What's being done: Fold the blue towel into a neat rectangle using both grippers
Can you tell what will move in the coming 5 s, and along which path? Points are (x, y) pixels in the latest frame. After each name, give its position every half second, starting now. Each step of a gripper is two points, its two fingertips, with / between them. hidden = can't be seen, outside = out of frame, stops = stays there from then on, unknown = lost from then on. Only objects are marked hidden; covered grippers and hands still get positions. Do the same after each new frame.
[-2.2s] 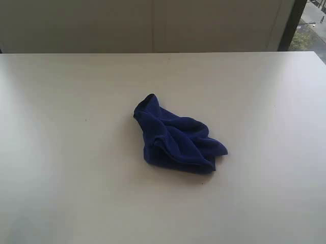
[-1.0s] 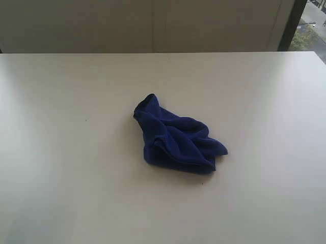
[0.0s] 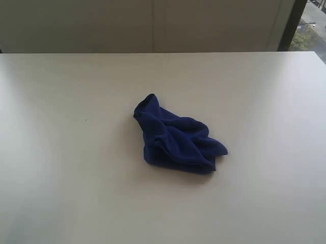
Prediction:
robot's right gripper: outside outside (187, 99)/(187, 99) (152, 133)/(163, 128) (152, 139)/(167, 129) (157, 142)/(168, 133) (159, 134)/(165, 129) (170, 113)/(172, 112) (139, 137)/(151, 124) (147, 147)/(159, 132) (158, 139)/(167, 128)

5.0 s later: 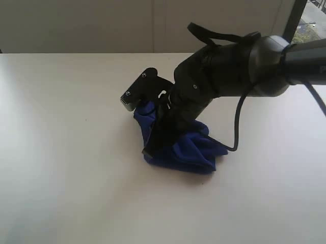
blue towel: (176, 140) (176, 140) (177, 135) (180, 134) (183, 138) (183, 138) (183, 138) (186, 139) (190, 140) (194, 141) (193, 141)
robot's right gripper: (158, 139)/(167, 128) (166, 130)/(167, 129) (179, 107)/(180, 106) (221, 115)/(221, 114) (205, 112)/(224, 103) (194, 132)/(212, 124) (202, 126)/(215, 119) (208, 126)/(208, 125) (233, 114)/(233, 113) (245, 120)/(246, 120) (238, 118)/(239, 117)

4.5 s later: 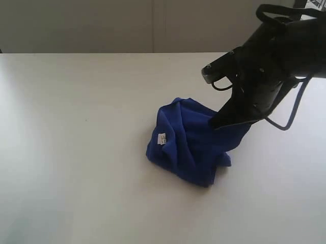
blue towel: (194, 141) (193, 141) (193, 141) (193, 141) (193, 141) (193, 141) (193, 141) (193, 141) (193, 141) (193, 141) (193, 134)
robot's left gripper: outside outside outside (37, 139)/(39, 138) (136, 119)/(137, 119) (155, 137)/(156, 137) (149, 149)/(159, 146) (153, 144)/(163, 142) (154, 145)/(164, 142) (154, 154)/(164, 150) (161, 152)/(162, 152)
robot's right gripper: (245, 120)/(246, 120) (238, 118)/(239, 117) (238, 118)/(238, 118) (237, 118)/(238, 118) (237, 118)/(238, 118) (234, 117)/(235, 117) (233, 116)/(234, 116) stops

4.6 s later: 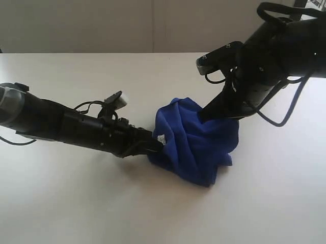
blue towel: (193, 141) (193, 132) (193, 124) (192, 126) (182, 166) (169, 186) (172, 165) (176, 144) (172, 142) (169, 141) (169, 141)
robot's left gripper: (155, 154)/(165, 151) (161, 152)/(162, 152) (143, 112)/(144, 112) (91, 91)/(92, 91) outside/(1, 86) (7, 99)/(9, 101) (57, 89)/(58, 90) (60, 89)/(62, 89) (62, 94)/(63, 94) (58, 94)/(69, 96) (51, 92)/(73, 96)
robot's right gripper: (231, 114)/(232, 114) (231, 114)/(232, 114) (240, 89)/(241, 89) (282, 52)/(283, 51) outside outside (300, 77)/(301, 77) (301, 92)/(301, 92) (292, 93)/(292, 93) (280, 95)/(280, 94) (274, 95)/(284, 92)

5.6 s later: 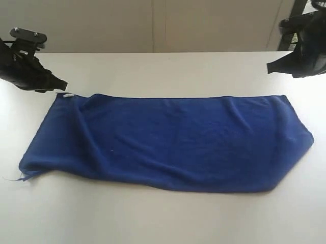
blue towel: (169, 141) (169, 141) (169, 141) (169, 140) (169, 139) (169, 139) (169, 136) (170, 131) (171, 126) (167, 136) (166, 152)
robot's left gripper: (44, 82)/(58, 85) (50, 96)/(52, 96) (56, 90)/(75, 91) (58, 91)/(76, 92) (59, 91)/(77, 92) (59, 93)/(78, 94) (63, 95)/(73, 96) (66, 93)/(68, 93) (53, 67)/(55, 67) (2, 51)/(5, 51) outside
robot's right gripper: (296, 74)/(308, 72) (299, 88)/(303, 88) (272, 94)/(295, 94) (266, 97)/(287, 97) (275, 91)/(297, 93) (274, 97)/(296, 99) (281, 98)/(285, 98) (286, 91)/(287, 91) (309, 70)/(310, 70) outside outside

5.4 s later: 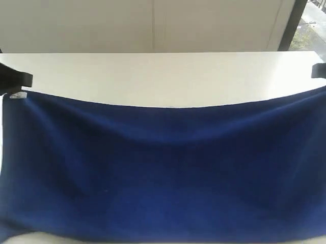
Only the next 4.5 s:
blue towel: (166, 171) (166, 154) (165, 145) (165, 145) (165, 144) (165, 144) (165, 144) (167, 143) (169, 142) (172, 141)
robot's left gripper: (14, 85)/(18, 85) (43, 102)/(46, 102) (55, 91)/(58, 91) (52, 89)/(64, 88) (45, 76)/(65, 75) (32, 84)/(34, 84) outside outside stops
robot's right gripper: outside (291, 103)/(292, 103) (280, 91)/(281, 91) (276, 96)/(276, 96) (280, 79)/(295, 80) (310, 102)/(310, 102) (298, 116)/(298, 116) (285, 131)/(285, 131) (285, 134)/(285, 134) (293, 132)/(293, 132)

